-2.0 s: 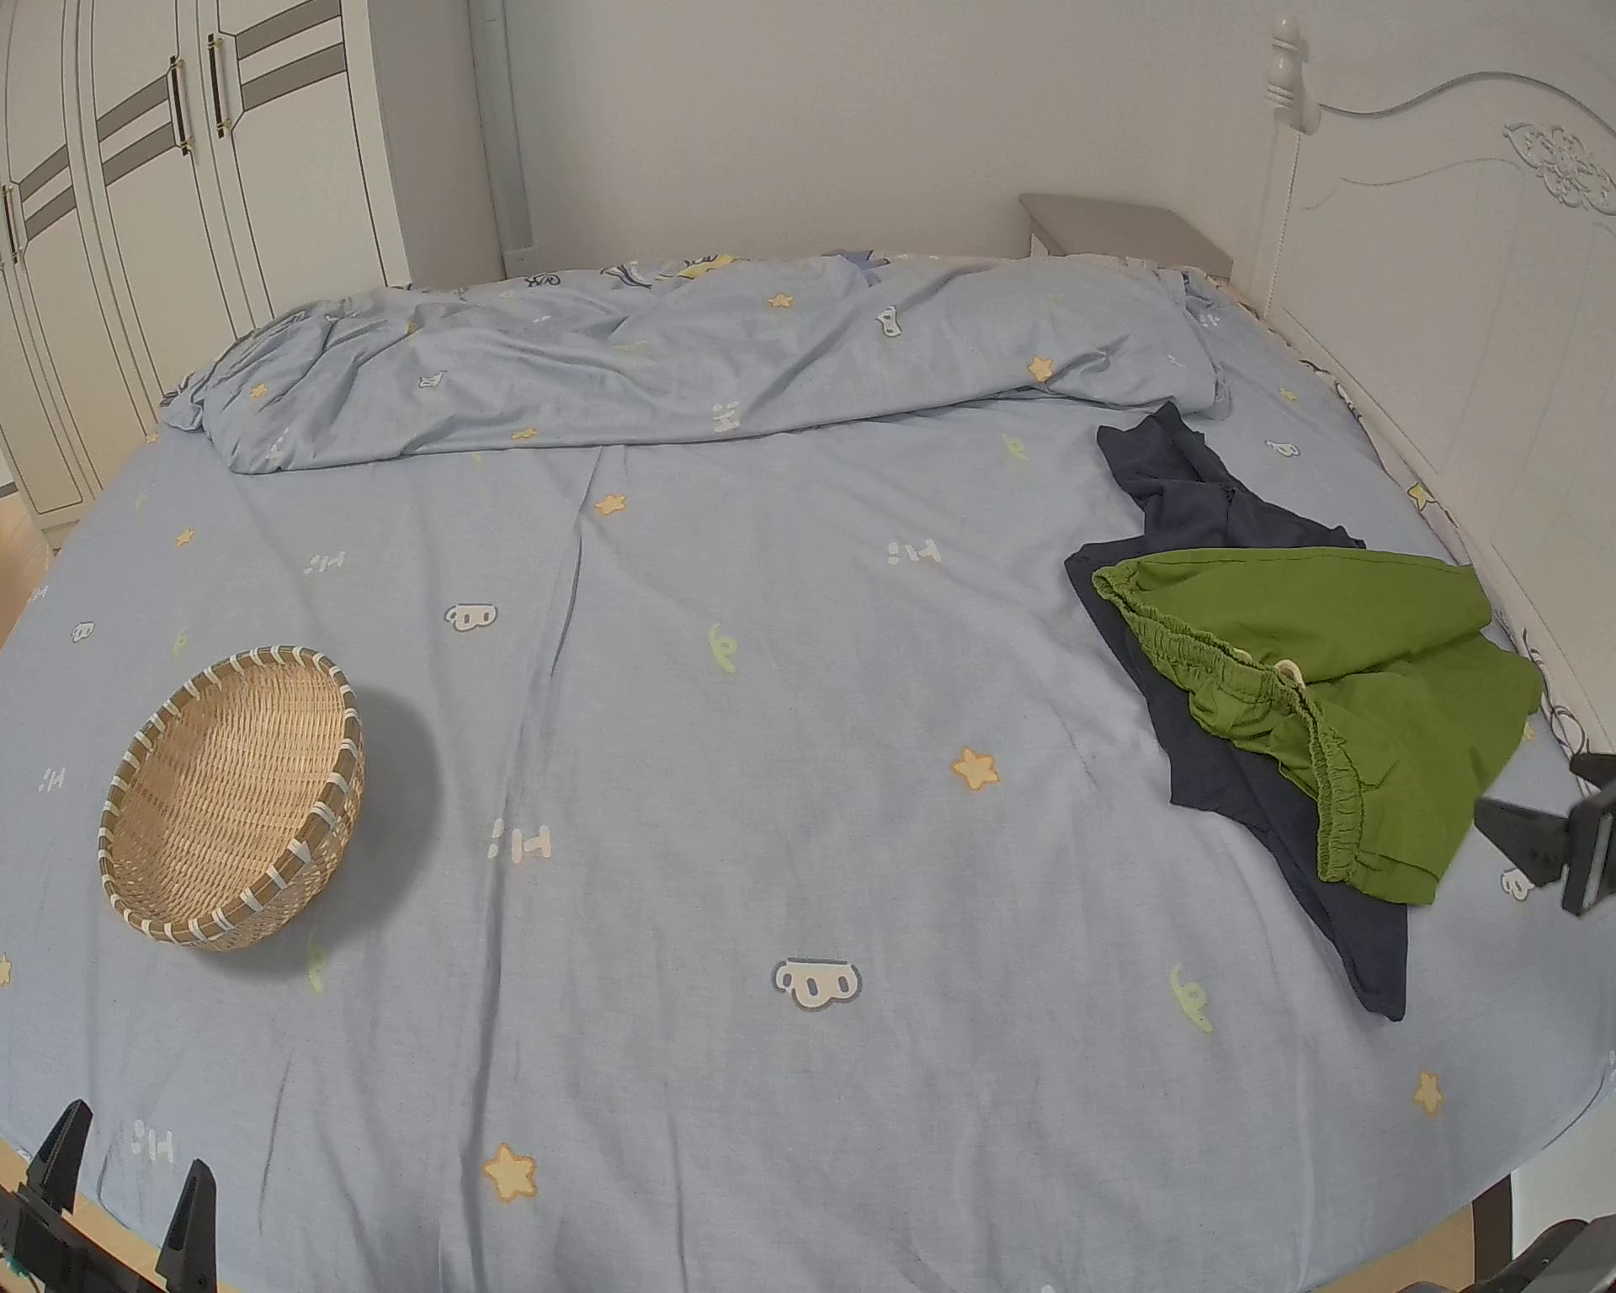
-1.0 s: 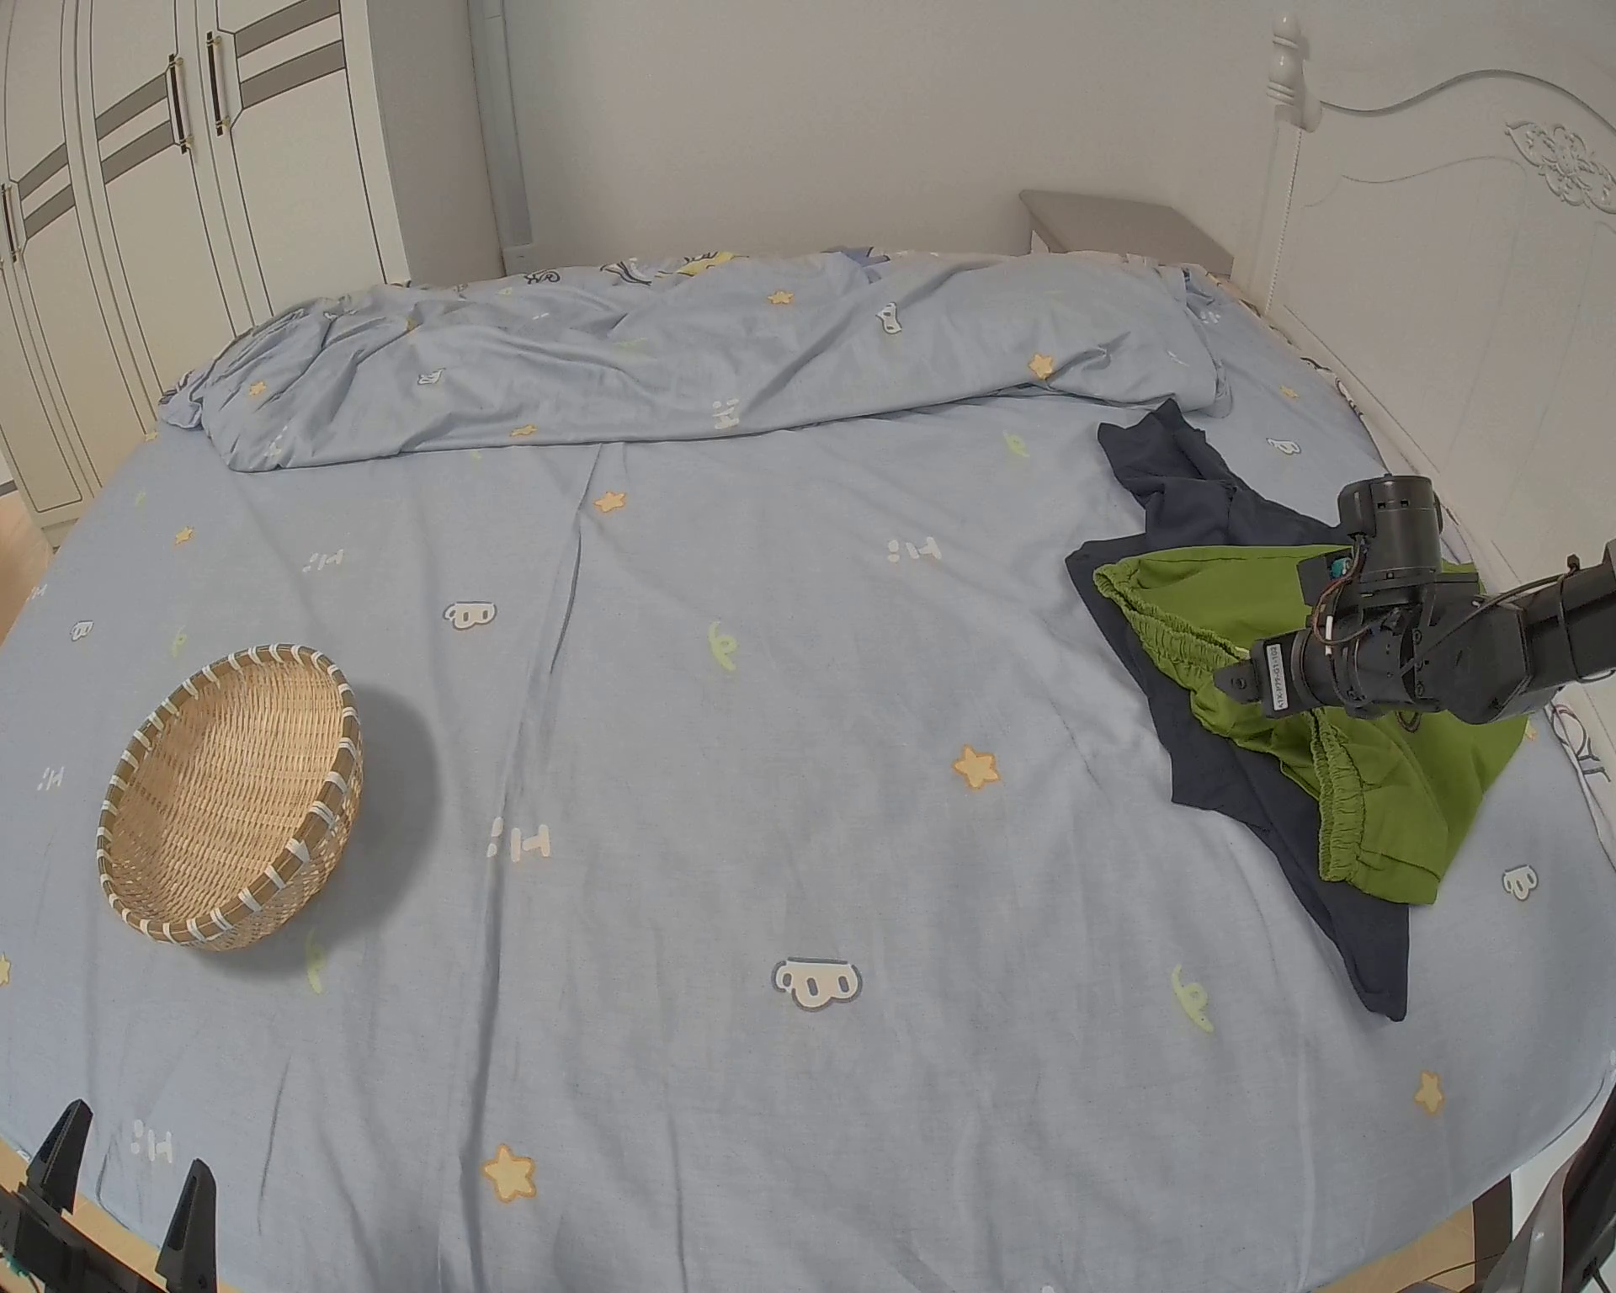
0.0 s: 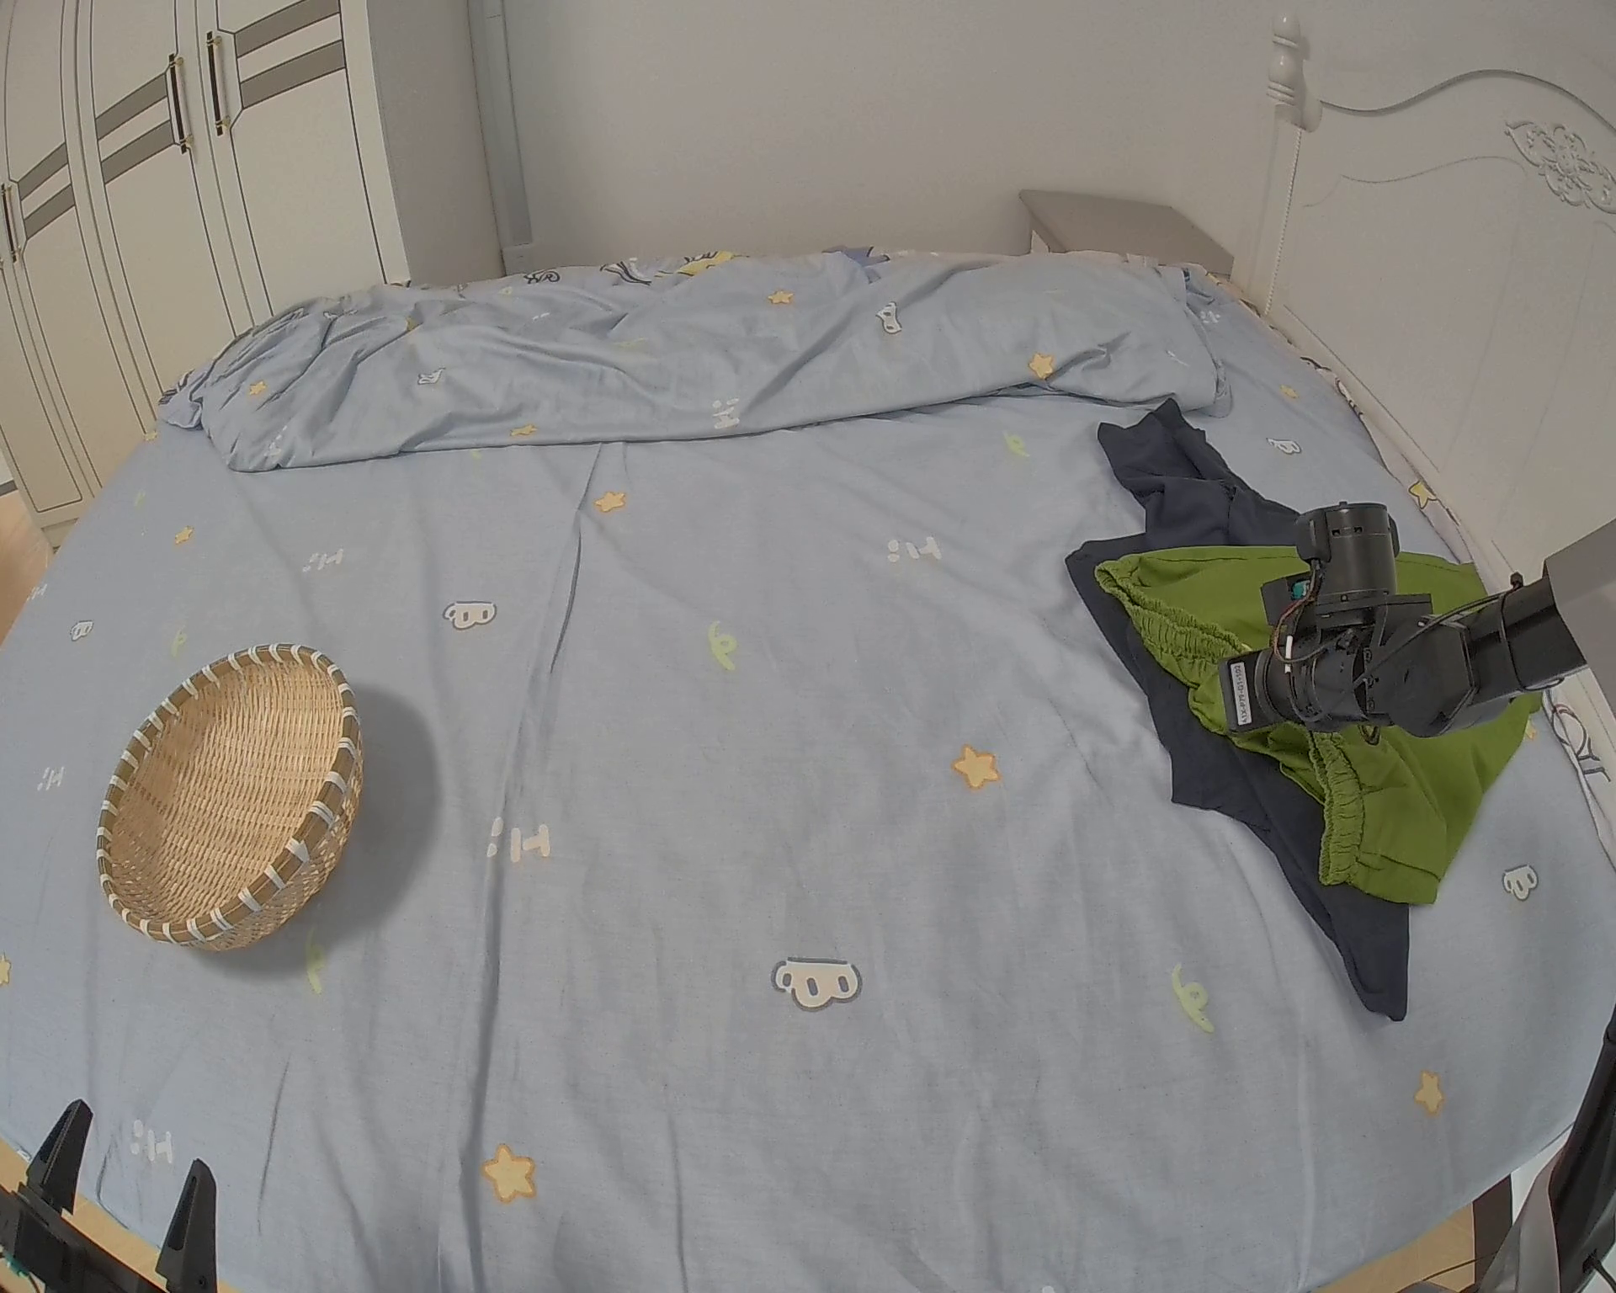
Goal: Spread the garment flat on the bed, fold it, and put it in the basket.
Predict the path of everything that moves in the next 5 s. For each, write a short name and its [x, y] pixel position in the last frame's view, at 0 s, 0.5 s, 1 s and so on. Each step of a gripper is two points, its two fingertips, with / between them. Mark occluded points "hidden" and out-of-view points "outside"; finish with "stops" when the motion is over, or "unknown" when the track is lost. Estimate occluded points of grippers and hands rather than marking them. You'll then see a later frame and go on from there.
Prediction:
green drawstring shorts: [1341, 697] [1336, 720] [1124, 833] [970, 924] [909, 932] stops
robot's left gripper: [88, 1100]/[205, 1162] [88, 1100]/[205, 1162] [88, 1100]/[205, 1162] [88, 1100]/[205, 1162] [88, 1100]/[205, 1161] [88, 1100]/[205, 1162] [85, 1097]/[205, 1162] outside/[54, 1075] [309, 1085]/[387, 1242] [490, 1209]/outside [585, 1179]/[680, 1279]
robot's right gripper: [1236, 678]/[1246, 675] [1188, 696]/[1200, 695] [843, 739]/[861, 739] [655, 773]/[676, 773] [601, 853]/[779, 834] [987, 753]/[1127, 762] [1208, 815]/[1315, 829] [1233, 815]/[1337, 827] [1223, 831]/[1329, 839] [1204, 863]/[1313, 863] [1200, 870]/[1309, 869]

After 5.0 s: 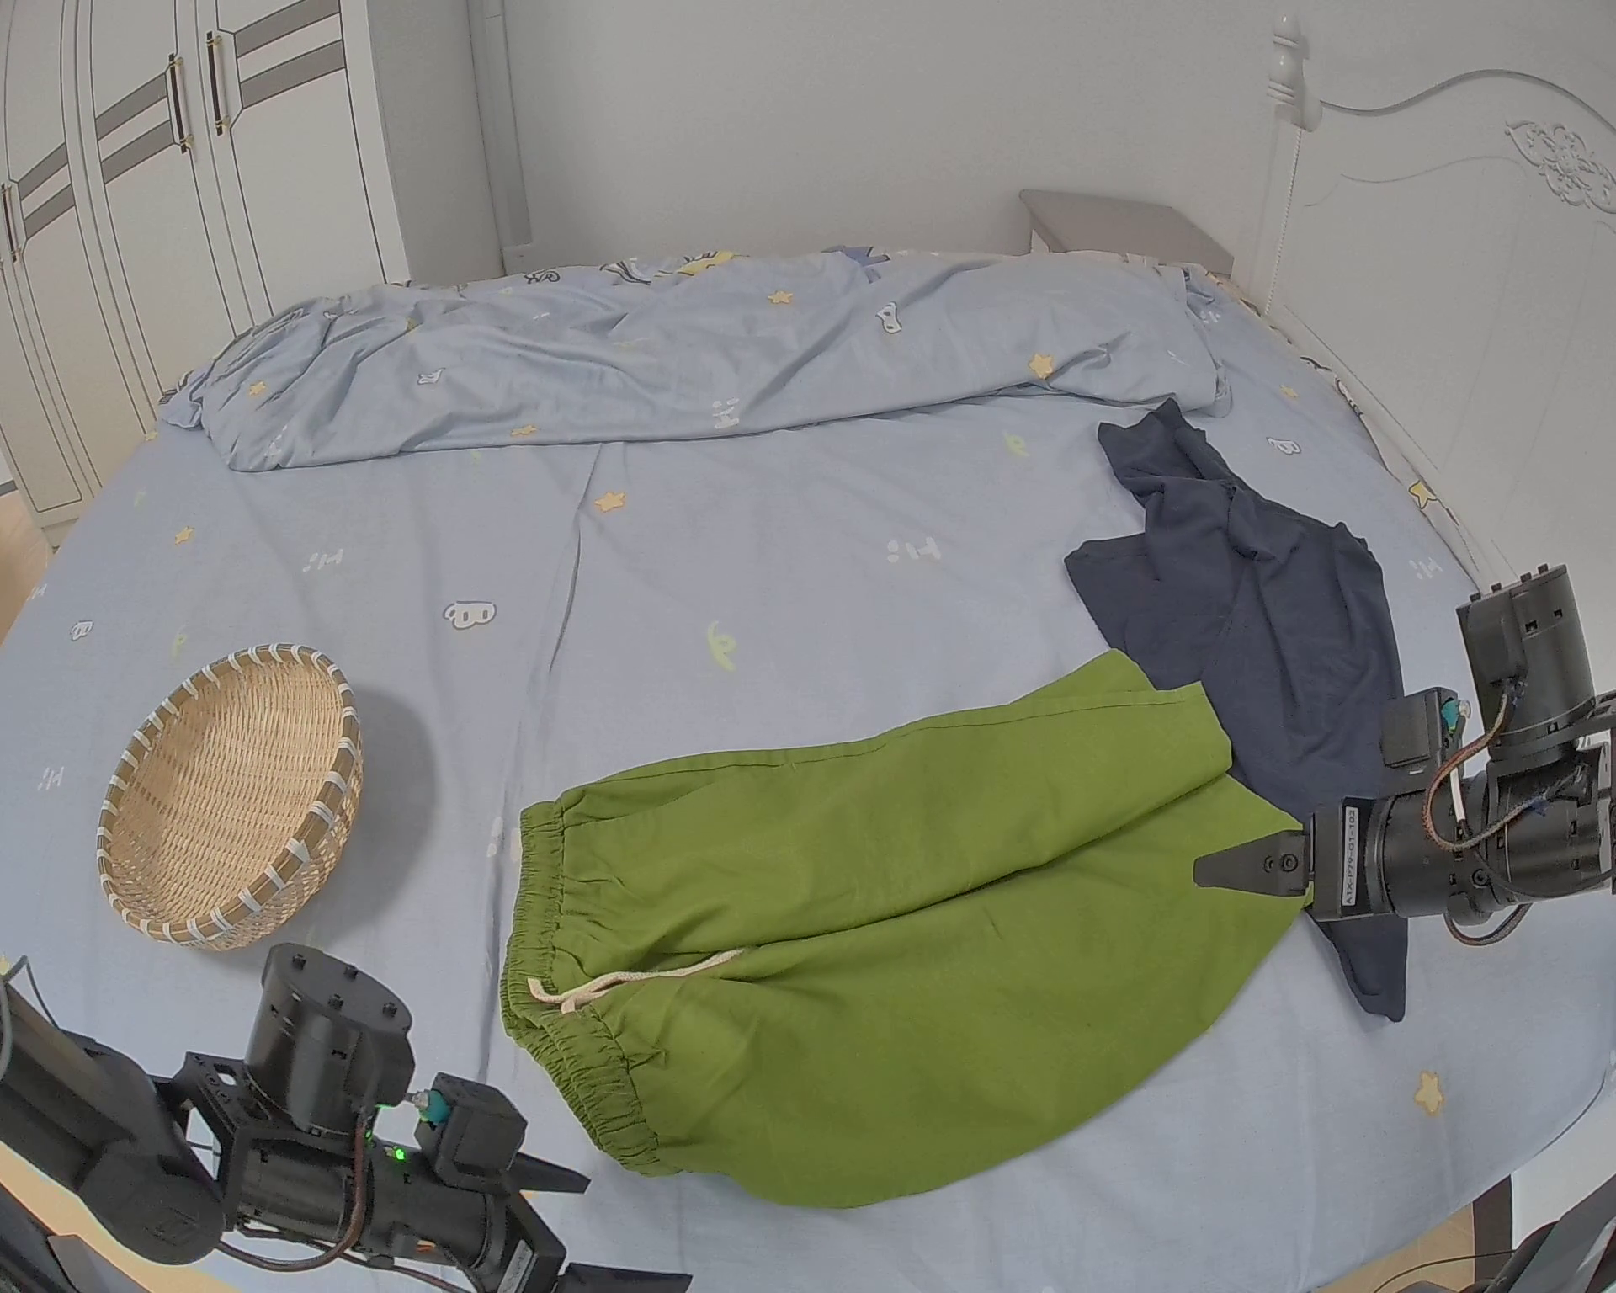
green drawstring shorts: [909, 932] [909, 932] [909, 933] [897, 946] [868, 973] [828, 1005] [817, 1003] stops
robot's left gripper: [585, 1179]/[680, 1279] [618, 1125]/[717, 1226] [641, 1115]/[739, 1215] [678, 1174]/[689, 1185] [604, 1197]/[614, 1207] [473, 1243]/[483, 1251] [439, 1183]/[448, 1188] [466, 1220]/[475, 1225] [466, 1222]/[475, 1228] [456, 1208]/[465, 1213] [448, 1196]/[457, 1201]
robot's right gripper: [1200, 870]/[1309, 869] [1200, 876]/[1309, 869] [1199, 886]/[1308, 877] [1200, 883]/[1309, 874] [1197, 880]/[1303, 874] [1240, 896]/[1325, 913] [1222, 988]/[1295, 1002] [1215, 1020]/[1273, 1032] [1190, 1034]/[1248, 1042] [1168, 1049]/[1225, 1056] [1195, 1059]/[1199, 1060]

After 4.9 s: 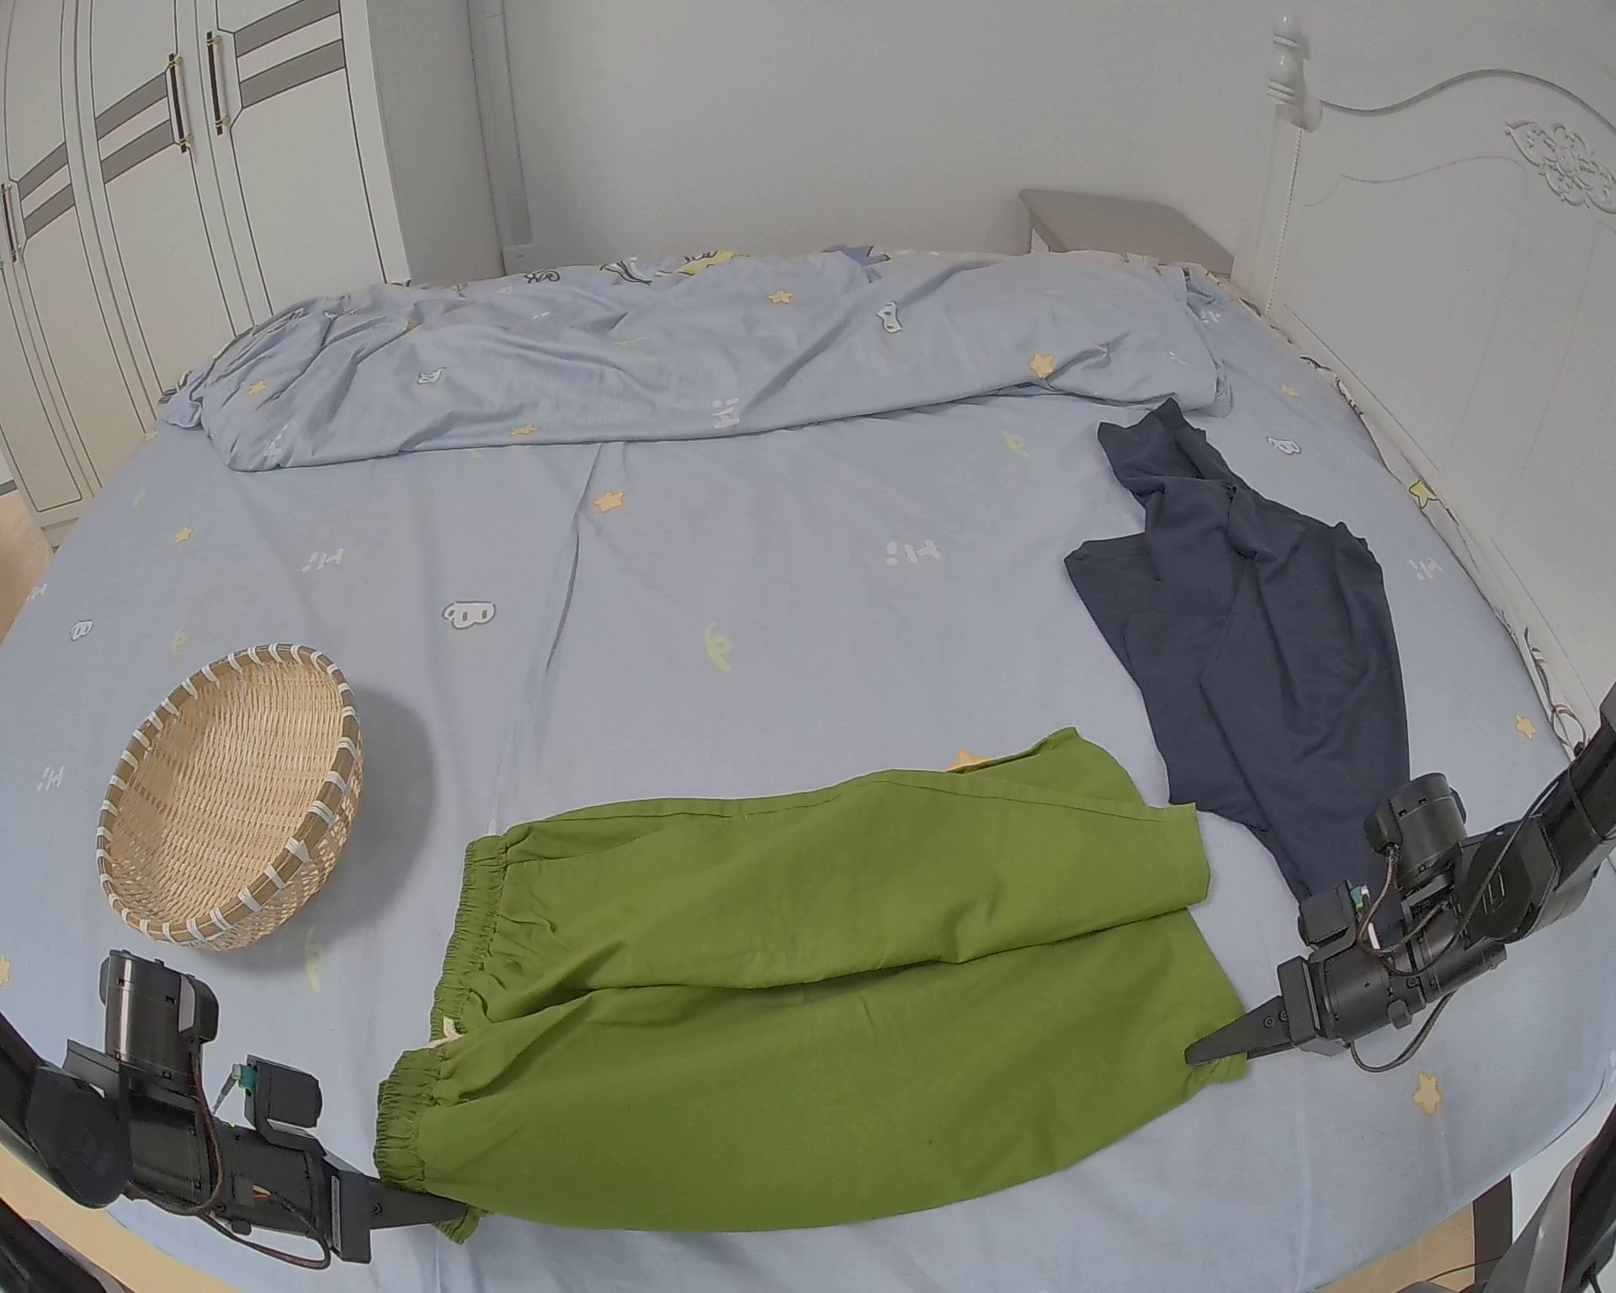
green drawstring shorts: [813, 1000] [816, 1000] [828, 1030] [841, 1061] stops
robot's left gripper: [450, 1199]/[459, 1204] [434, 1185]/[443, 1189] [424, 1194]/[433, 1198] [424, 1228]/[433, 1234] [424, 1246]/[433, 1252] [406, 1233]/[473, 1283] [357, 1162]/[432, 1208] [332, 1116]/[406, 1152] [335, 889]/[390, 835] [442, 806]/[523, 755] [496, 860]/[576, 815]
robot's right gripper: [1189, 1056]/[1204, 1058] [1212, 1079]/[1216, 1079] [1243, 1124]/[1248, 1123] [1273, 1182]/[1278, 1180] [1264, 1185]/[1269, 1183] [1216, 1221]/[1279, 1193] [1259, 1123]/[1333, 1096] [1292, 954]/[1364, 937] [1282, 827]/[1354, 830] [1260, 811]/[1334, 819] [1253, 821]/[1328, 827]

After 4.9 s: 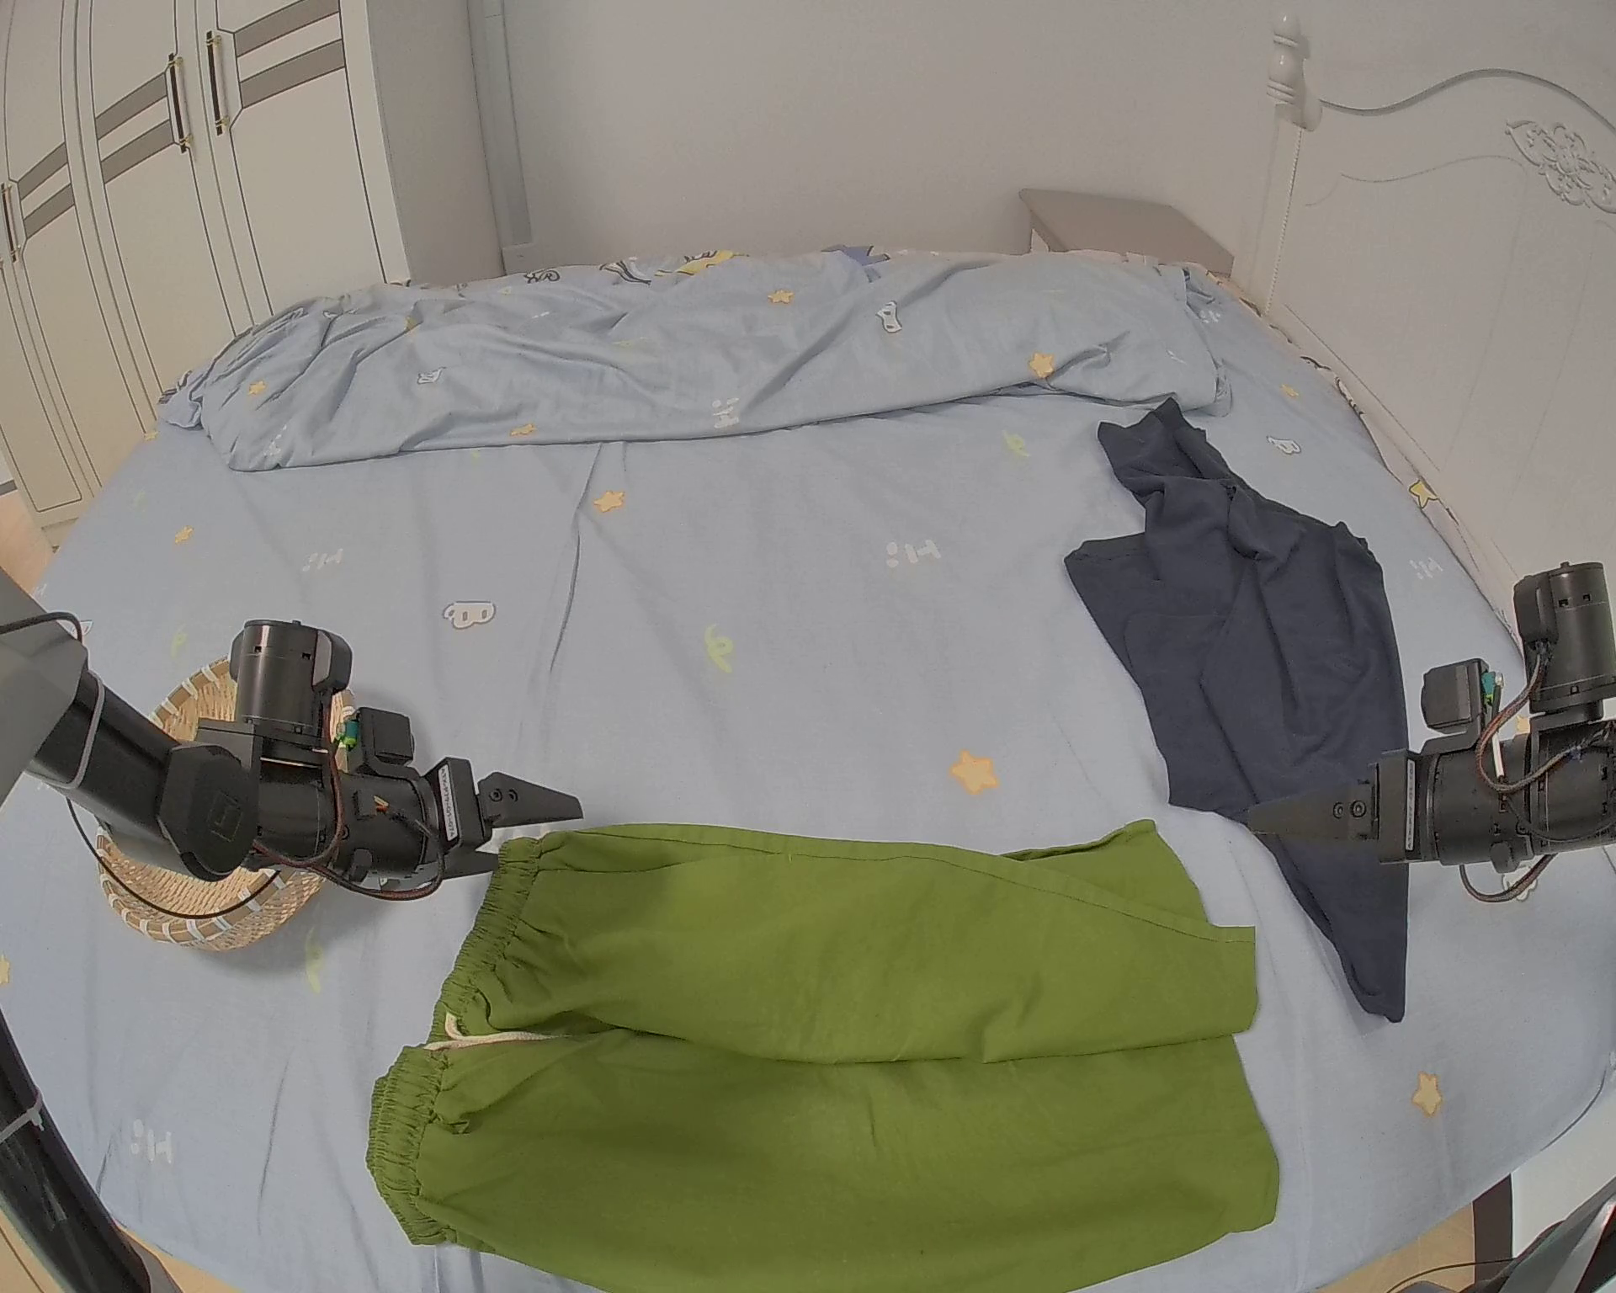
green drawstring shorts: [833, 1063] [833, 1063] [832, 1061] [831, 1059] [830, 1057] [827, 1055] [826, 1053] [826, 1053] [828, 1051] [828, 1038] [820, 997]
robot's left gripper: [494, 853]/[574, 807] [503, 869]/[582, 825] [503, 872]/[582, 828] [529, 853]/[536, 849] [493, 832]/[500, 827] [483, 827]/[489, 823] [486, 829]/[492, 825] [485, 828]/[492, 824] [484, 828]/[491, 823] [475, 814]/[482, 810] [421, 763]/[427, 758]
robot's right gripper: [1254, 820]/[1328, 826] [1250, 823]/[1325, 828] [1248, 827]/[1323, 831] [1249, 828]/[1324, 832] [1228, 886]/[1303, 900] [1195, 954]/[1272, 965] [1172, 941]/[1246, 954] [1174, 941]/[1234, 953] [1229, 924]/[1233, 926] [1240, 857]/[1246, 857] [1169, 710]/[1176, 710]

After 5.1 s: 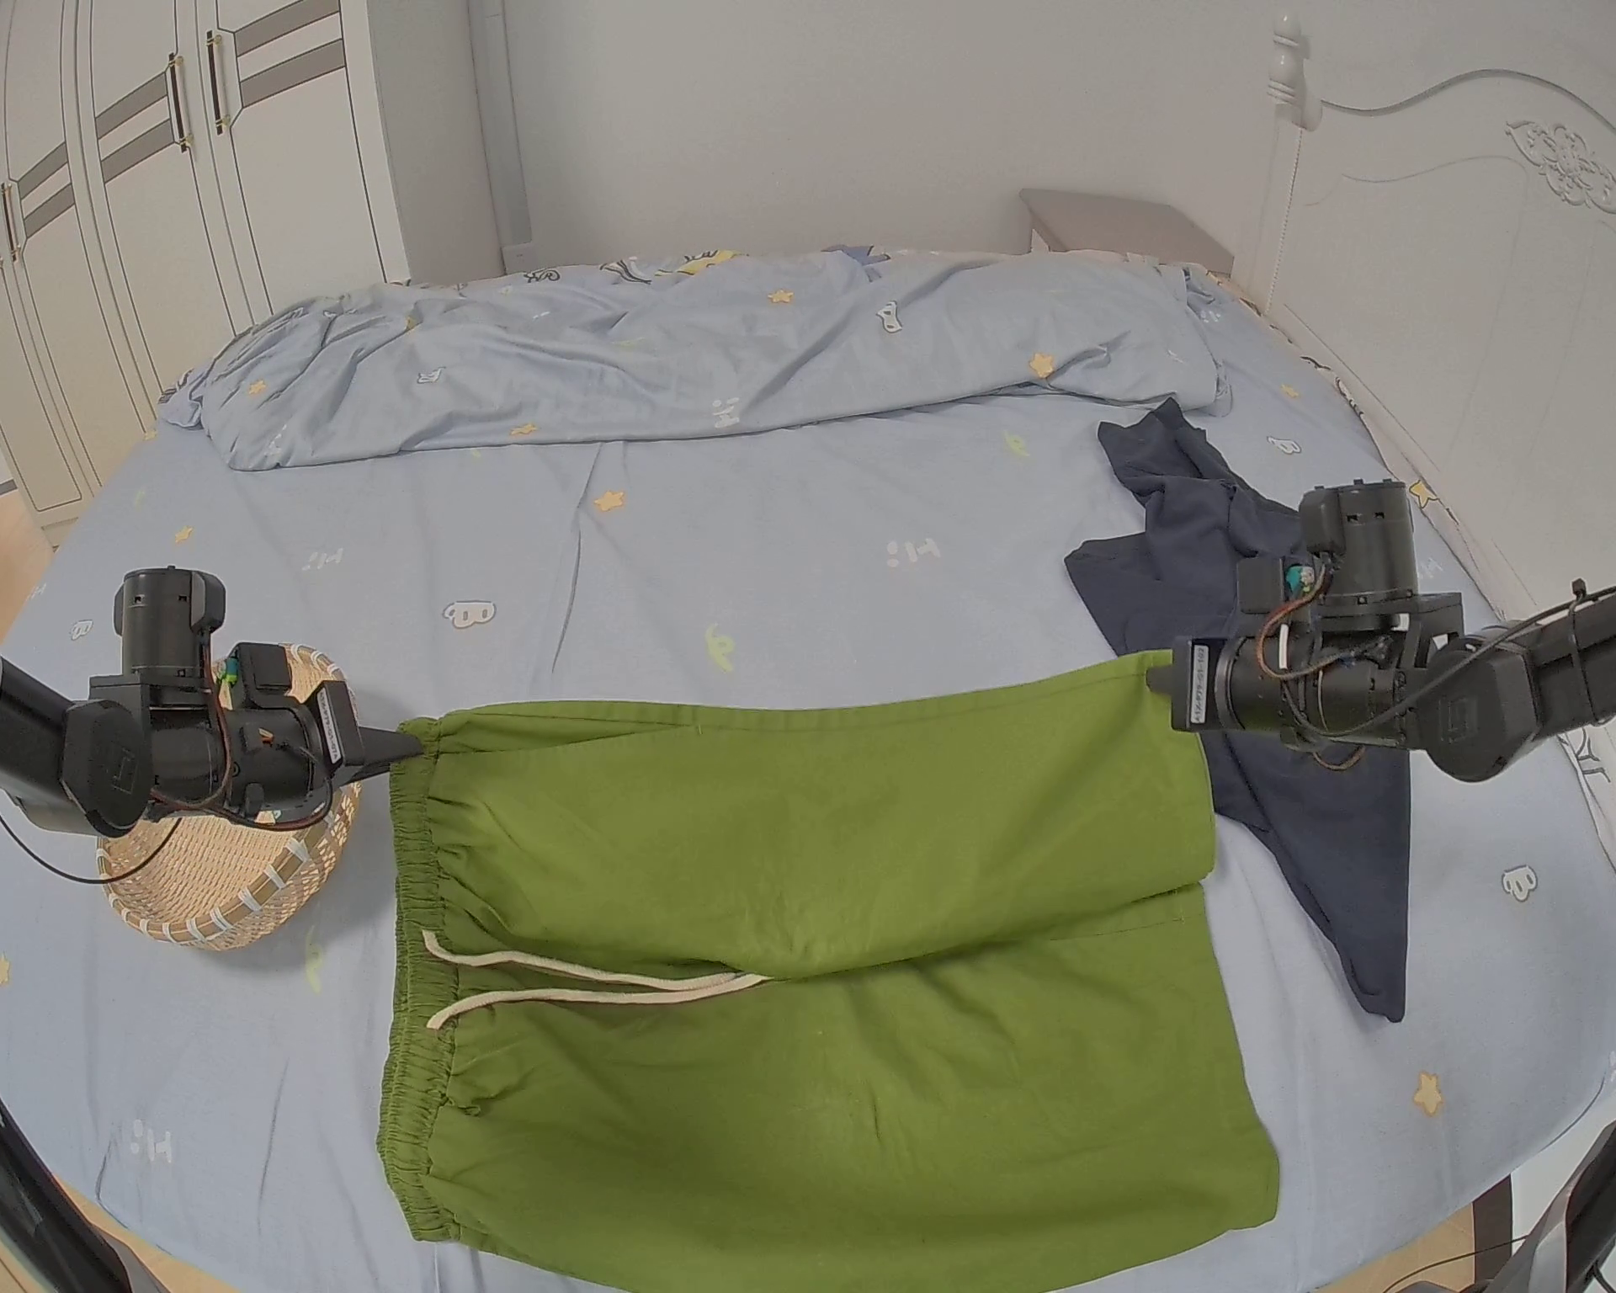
green drawstring shorts: [818, 987] [809, 937] [804, 921] [806, 931] [809, 933] [809, 922] [802, 911] [800, 914] [804, 932] stops
robot's left gripper: [409, 748]/[416, 743] [399, 672]/[405, 668] [404, 673]/[410, 670] [406, 678]/[412, 674] [408, 682]/[414, 679] [404, 684]/[411, 680] [397, 676]/[403, 672] [390, 670]/[397, 667] [384, 671]/[392, 666] [362, 680]/[441, 645] [369, 679]/[450, 637]
robot's right gripper: [1152, 674]/[1159, 674] [1103, 585]/[1110, 585] [1080, 561]/[1087, 561] [1067, 586]/[1077, 585] [1138, 636]/[1147, 634] [1122, 567]/[1130, 567] [1087, 548]/[1094, 548] [1065, 559]/[1072, 558] [1067, 567]/[1074, 566] [1005, 591]/[1104, 578] [1065, 571]/[1169, 576]

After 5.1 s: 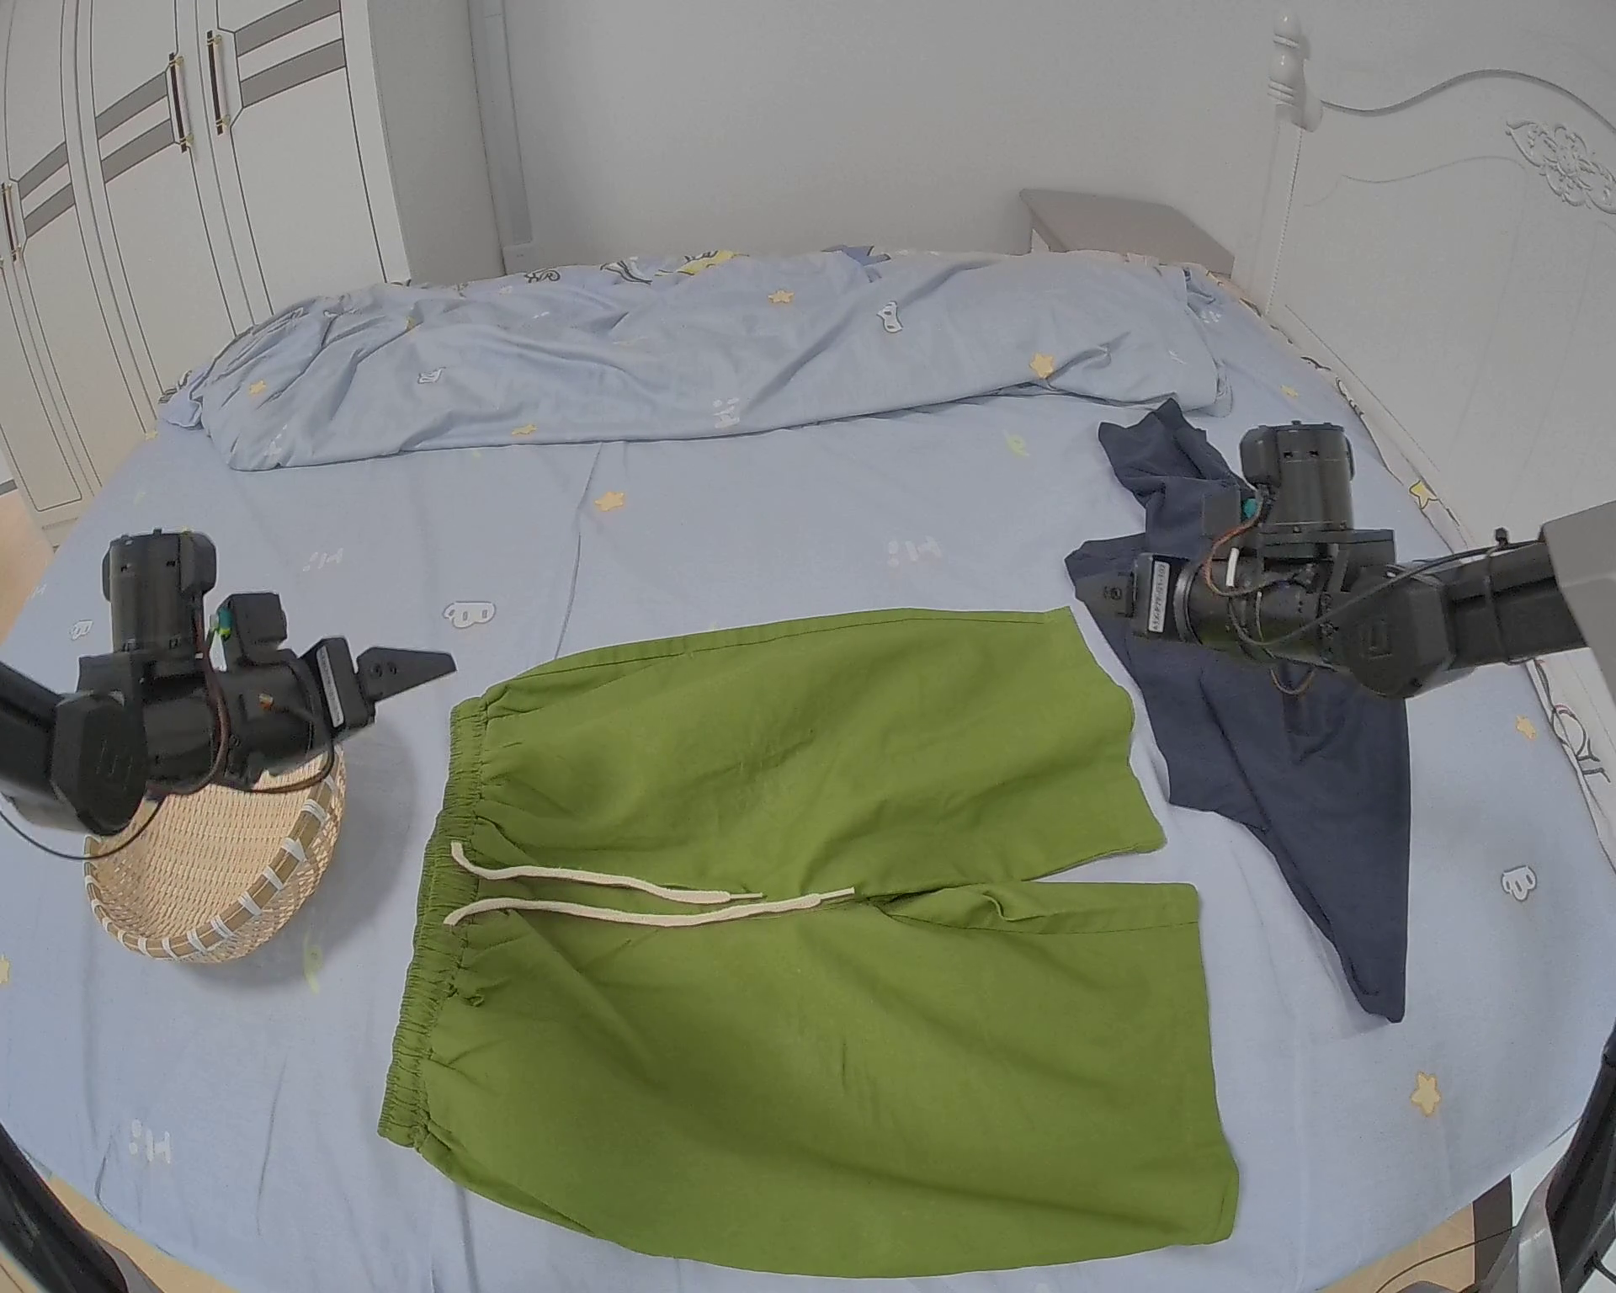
robot's left gripper: [370, 711]/[449, 666] [369, 1014]/[422, 974] [395, 1137]/[455, 1120] [402, 1160]/[465, 1145] [404, 1115]/[466, 1101] [430, 1124]/[437, 1122] [381, 1132]/[387, 1131] stops
robot's right gripper: [1088, 591]/[1193, 602] [1207, 803]/[1307, 819] [1252, 819]/[1348, 833] [1250, 824]/[1347, 837] [1250, 832]/[1347, 844] [1252, 831]/[1349, 843] [1234, 993]/[1323, 991] [1198, 1206]/[1265, 1188] [1159, 1257]/[1224, 1226] [1116, 1279]/[1183, 1242] [1108, 1274]/[1176, 1239]

